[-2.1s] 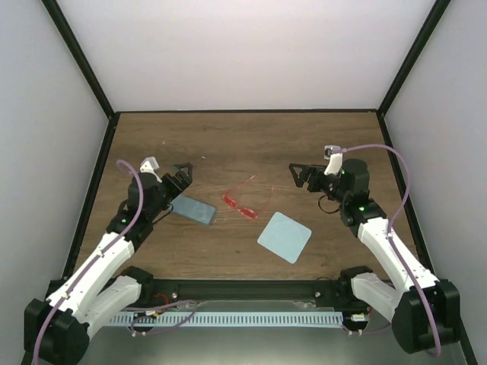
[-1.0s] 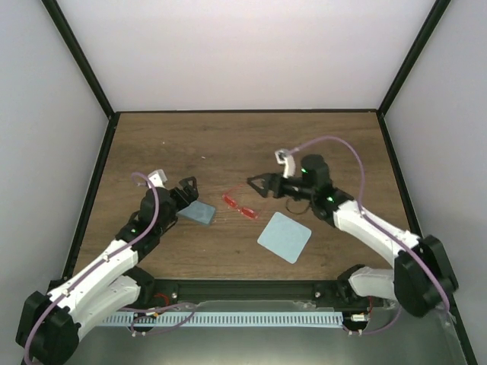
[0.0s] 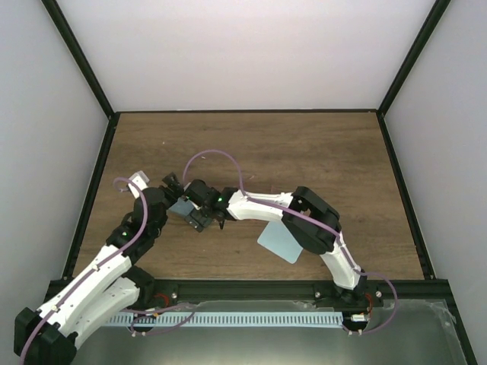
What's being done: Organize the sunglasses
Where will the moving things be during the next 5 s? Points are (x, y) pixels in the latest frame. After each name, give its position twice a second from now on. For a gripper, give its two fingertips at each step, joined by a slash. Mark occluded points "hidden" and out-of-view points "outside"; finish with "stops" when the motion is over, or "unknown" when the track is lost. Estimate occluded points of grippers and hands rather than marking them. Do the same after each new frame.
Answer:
blue-grey glasses case with green lining: (190, 211) (189, 211) (191, 212) (193, 212) (199, 203) (212, 179) (217, 179) (212, 196) (204, 206) stops
robot's left gripper: (153, 189)/(174, 174) (154, 187)/(175, 172) (154, 188)/(175, 173) (154, 188)/(176, 173) (154, 188)/(175, 173) (168, 187)/(188, 178) (180, 179)/(195, 178) (152, 188)/(169, 176) (154, 193)/(173, 180) (156, 194)/(176, 180) (159, 195)/(178, 181)
robot's right gripper: (191, 221)/(209, 200) (190, 225)/(205, 203) (191, 225)/(204, 208) (194, 225)/(205, 210) (198, 216)/(211, 202) (218, 189)/(231, 180) (227, 195)/(233, 188) (213, 208)/(223, 203) (206, 221)/(220, 211) (205, 220)/(220, 209) (203, 219)/(219, 206)

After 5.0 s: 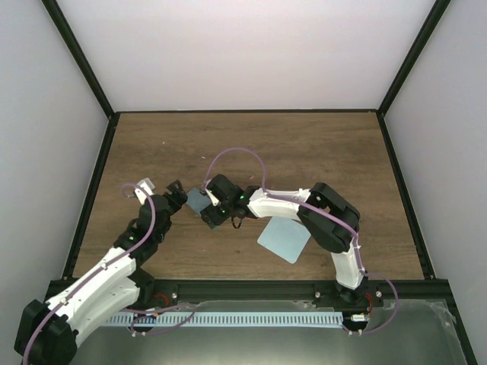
robot's left gripper: (159, 195)/(179, 181) (163, 193)/(184, 180) (163, 192)/(184, 179) (164, 192)/(185, 179) (165, 192)/(186, 179) (166, 192)/(187, 179) (168, 192)/(189, 180) stops

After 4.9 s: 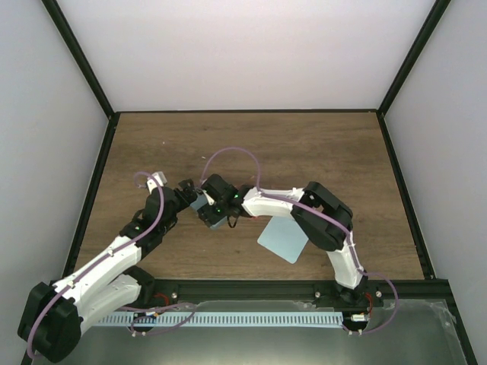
blue-grey glasses case with green lining: (208, 209) (212, 186) (233, 180) (231, 179) (229, 183) (228, 184) (231, 184) (232, 183) (229, 185) (233, 185) (236, 185)
robot's left gripper: (170, 192)/(192, 180) (167, 183)/(188, 175) (194, 182)/(212, 182) (207, 182)/(221, 187) (210, 183)/(223, 188) (209, 183)/(223, 187) (209, 183)/(223, 185) (209, 182)/(224, 184) (210, 182)/(223, 186) (211, 183)/(224, 186) (216, 182)/(229, 185)
robot's right gripper: (200, 217)/(215, 206) (209, 196)/(225, 186) (233, 186)/(244, 182) (232, 187)/(241, 181) (232, 190)/(239, 184) (230, 192)/(237, 186) (232, 191)/(240, 186) (234, 191)/(241, 185) (231, 195)/(237, 189) (231, 194)/(238, 188) (236, 195)/(243, 188)

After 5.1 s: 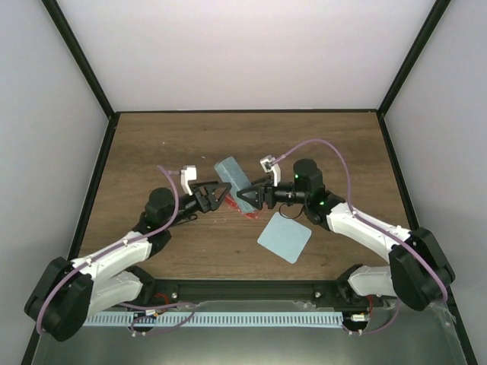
blue-grey glasses case with green lining: (237, 185) (238, 185) (239, 184) (241, 183) (243, 183) (244, 182) (244, 183) (238, 185) (228, 187) (218, 197) (211, 214)
robot's left gripper: (217, 181)/(230, 184) (219, 180)/(232, 183) (219, 180)/(232, 183) (220, 179)/(233, 182) (221, 179)/(234, 182) (222, 178)/(234, 181) (222, 179)/(235, 180) (214, 183)/(230, 182) (201, 184)/(218, 183) (172, 186)/(192, 177) (161, 187)/(181, 175)
robot's right gripper: (237, 195)/(244, 187) (239, 194)/(247, 187) (240, 194)/(248, 187) (242, 193)/(250, 186) (243, 193)/(252, 185) (245, 192)/(254, 184) (248, 191)/(257, 183) (244, 197)/(250, 185) (235, 195)/(241, 185) (220, 201)/(227, 195) (212, 215)/(220, 215)

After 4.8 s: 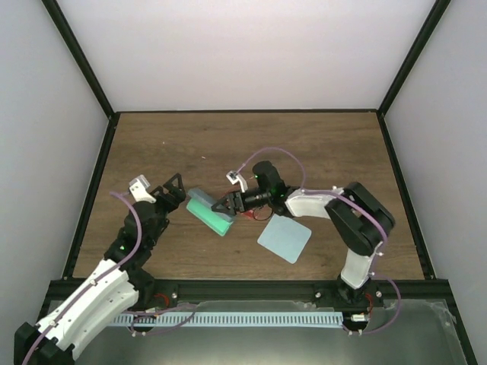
robot's left gripper: (160, 186)/(179, 175) (165, 187)/(184, 176) (168, 187)/(188, 177) (169, 187)/(189, 177) (172, 189)/(192, 179) stops
robot's right gripper: (213, 209)/(220, 207) (211, 213)/(219, 212) (213, 213)/(225, 212) (214, 208)/(228, 204) (224, 191)/(229, 189) (212, 242)/(218, 237) (207, 251)/(214, 247) (211, 245)/(218, 240) (209, 241)/(216, 237) (212, 230)/(220, 227) (205, 225)/(212, 221)

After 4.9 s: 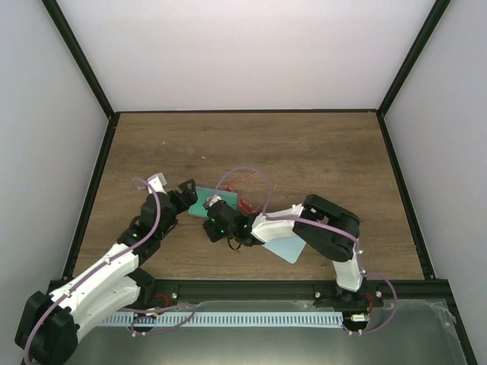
light blue cleaning cloth: (285, 237) (285, 237) (285, 237) (285, 237) (285, 237) (284, 236) (284, 234) (287, 231) (288, 230) (288, 229) (289, 225)
robot's left gripper: (173, 190)/(193, 180) (176, 188)/(196, 180) (221, 199)/(239, 200) stops
robot's right gripper: (204, 225)/(212, 222) (229, 223)/(238, 219) (282, 187)/(284, 187) (277, 208)/(287, 208) (276, 213)/(286, 213) (273, 214)/(282, 213) (276, 211)/(277, 211) (291, 207)/(291, 207) (287, 203)/(287, 203) (282, 209)/(282, 209) (287, 203)/(287, 203)

